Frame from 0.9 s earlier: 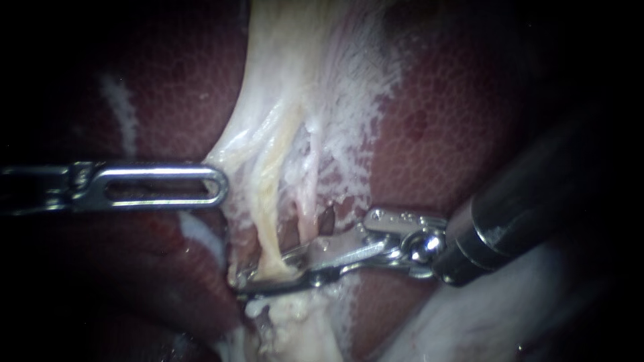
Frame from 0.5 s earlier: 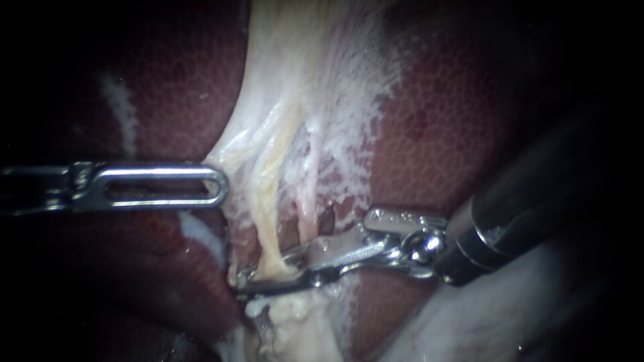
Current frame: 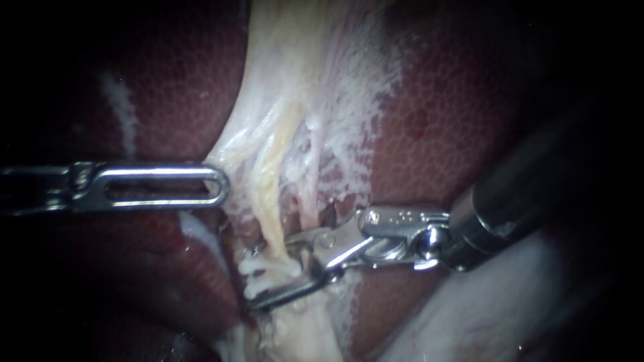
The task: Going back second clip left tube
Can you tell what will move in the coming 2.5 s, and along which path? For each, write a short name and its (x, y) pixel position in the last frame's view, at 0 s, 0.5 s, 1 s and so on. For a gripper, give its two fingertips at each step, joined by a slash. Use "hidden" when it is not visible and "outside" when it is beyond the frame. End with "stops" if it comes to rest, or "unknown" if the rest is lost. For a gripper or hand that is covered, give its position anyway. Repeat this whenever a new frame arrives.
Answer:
white surgical clip: (270, 267) (272, 269) (275, 270) (278, 270) (281, 270) (284, 269)
left gripper: (229, 185)/(226, 190) (231, 185)/(228, 190) (233, 186)/(230, 191) (236, 188)/(233, 193) (241, 190)/(238, 196) (245, 192)/(241, 198)
right gripper: (247, 253)/(249, 307) (265, 239)/(273, 298) (283, 225)/(297, 290) (314, 207)/(329, 275) (354, 187)/(365, 256) (385, 171)/(393, 241)

